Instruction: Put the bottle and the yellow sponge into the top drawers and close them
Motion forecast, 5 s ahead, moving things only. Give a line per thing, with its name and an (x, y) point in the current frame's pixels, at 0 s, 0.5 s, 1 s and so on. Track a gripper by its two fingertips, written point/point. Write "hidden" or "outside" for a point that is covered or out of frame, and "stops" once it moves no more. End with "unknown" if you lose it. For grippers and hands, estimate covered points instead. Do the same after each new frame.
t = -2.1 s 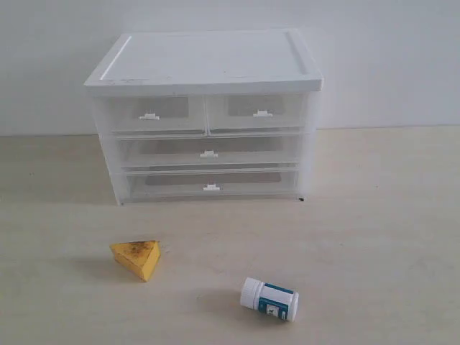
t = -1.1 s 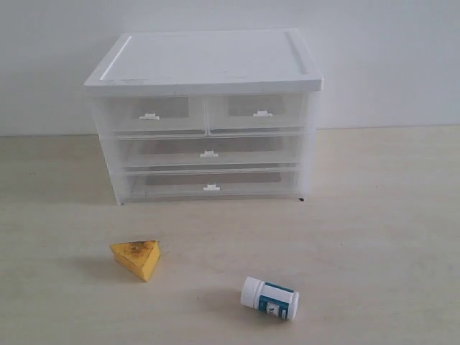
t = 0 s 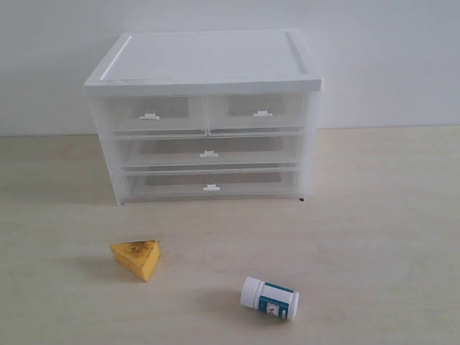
robot's left gripper: outside outside outside outside outside outside (29, 117)/(32, 117) (31, 115)/(34, 114) (40, 118)/(43, 117) (81, 126)/(84, 126) (105, 101)/(107, 103)
robot's right gripper: outside outside outside outside (433, 113)/(433, 113) (398, 75)/(399, 75) (404, 28)/(404, 28) outside outside (379, 37)/(379, 37) (336, 85)/(343, 55)

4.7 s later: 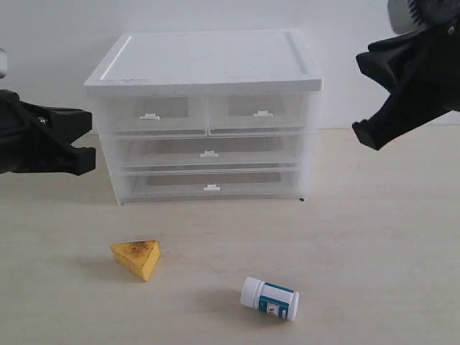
robot's left gripper: (93, 117)/(96, 118) (112, 102)/(114, 105) (127, 107)/(128, 110) (141, 122)/(142, 124) (143, 116)/(143, 118) stops
robot's right gripper: (363, 59)/(370, 52) (332, 90)/(334, 55) (280, 127)/(276, 100) (298, 122)/(306, 96) (285, 130)/(293, 104) (270, 133)/(274, 108) (272, 136)/(277, 113) (267, 121)/(272, 97) (260, 119)/(263, 95) (271, 126)/(274, 103) (267, 123)/(270, 100)

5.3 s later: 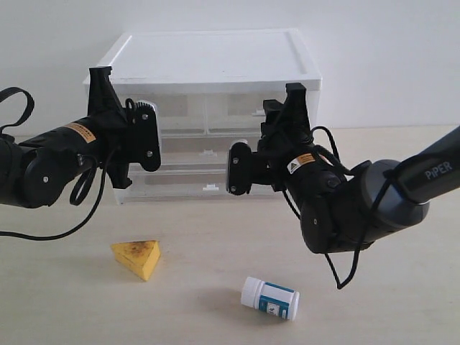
small clear plastic drawer: (254, 105) (254, 105) (254, 105) (254, 105) (254, 105) (254, 105) (255, 106) (259, 110) (261, 115) (262, 117) (262, 119)
robot's right gripper: (266, 122)/(269, 101) (262, 118)/(263, 103) (259, 117)/(259, 103) (261, 117)/(262, 103) (266, 111)/(266, 110) (267, 111)/(267, 110) (266, 112)/(266, 112) (267, 122)/(267, 121) (268, 126)/(268, 126) (266, 126)/(266, 126) (282, 138)/(282, 138)

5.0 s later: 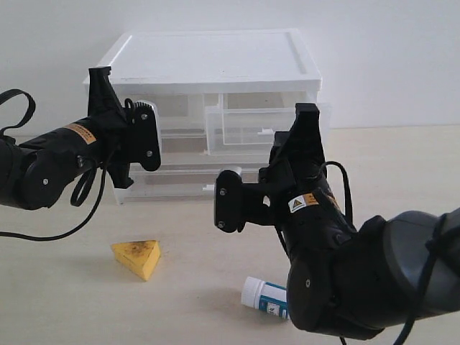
robot's right gripper: (282, 138)/(282, 138) (286, 121)/(296, 97) (294, 128)/(301, 105) (270, 154)/(275, 132) (278, 138)/(283, 116) (273, 133)/(277, 112) (273, 128)/(274, 124) (274, 128)/(274, 127) (279, 132)/(279, 131) (277, 138)/(277, 137) (274, 140)/(274, 140)

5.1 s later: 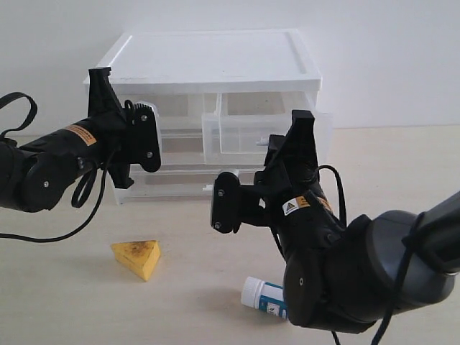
robot's right gripper: (275, 142)/(275, 141) (277, 151)/(277, 150) (276, 153)/(277, 150) (267, 169)/(272, 145) (269, 158)/(281, 133) (284, 186)/(304, 165) (263, 212)/(291, 193) (256, 248)/(286, 223) (253, 303)/(286, 270) (247, 302)/(279, 271) (254, 308)/(280, 273)

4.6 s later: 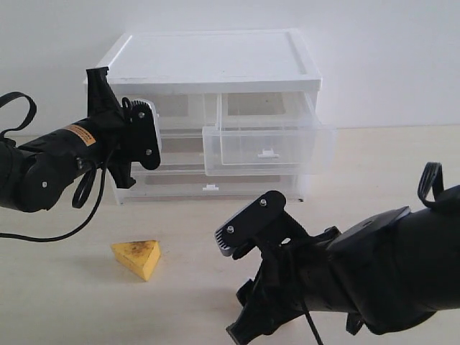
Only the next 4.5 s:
white bottle with teal label: (270, 299) (268, 300) (279, 280) hidden hidden hidden hidden hidden hidden hidden
robot's right gripper: (246, 302)/(278, 271) (259, 317)/(284, 281) (274, 292)/(288, 269) (271, 240)/(287, 215) (269, 173)/(288, 145) (272, 99)/(289, 69) (272, 102)/(282, 72) (250, 90)/(256, 59) (263, 100)/(268, 71) (263, 108)/(267, 80)

